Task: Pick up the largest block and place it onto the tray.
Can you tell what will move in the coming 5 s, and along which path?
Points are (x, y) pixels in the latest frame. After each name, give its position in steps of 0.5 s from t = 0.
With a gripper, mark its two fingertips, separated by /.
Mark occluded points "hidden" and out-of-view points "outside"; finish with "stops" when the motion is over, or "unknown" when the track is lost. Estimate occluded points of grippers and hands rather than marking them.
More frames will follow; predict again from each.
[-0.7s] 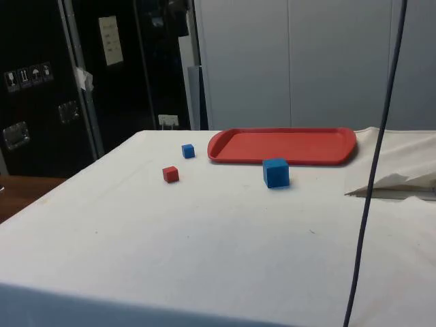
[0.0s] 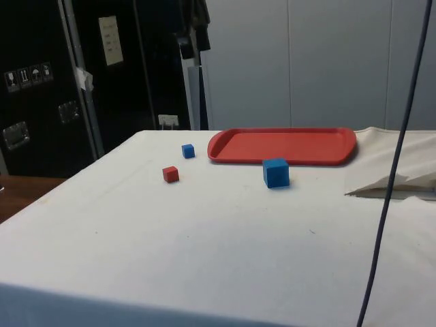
black robot gripper: (188, 57)/(204, 49) (210, 75)/(223, 64) (232, 92)/(241, 80) (245, 111)/(251, 97) (251, 130)/(256, 114) (261, 146)/(263, 130) (270, 158)/(270, 141) (273, 167)/(272, 149) (274, 174)/(274, 156) (275, 177)/(275, 162) (273, 172)/(273, 161)

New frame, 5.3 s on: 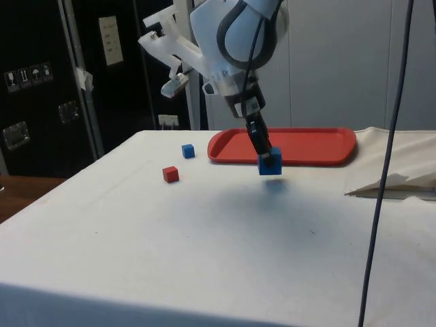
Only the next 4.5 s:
large blue block: (270, 161) (268, 149) (266, 137) (266, 127) (269, 118) (270, 119) (270, 126) (272, 133) (269, 139) (269, 139)
black robot gripper: (270, 164)/(270, 153) (268, 152)/(268, 142) (267, 140)/(266, 130) (267, 129)/(266, 120) (269, 121)/(269, 112) (270, 123)/(270, 114) (271, 129)/(270, 120) (272, 136)/(272, 127) (272, 137)/(270, 123) (264, 123)/(261, 111)

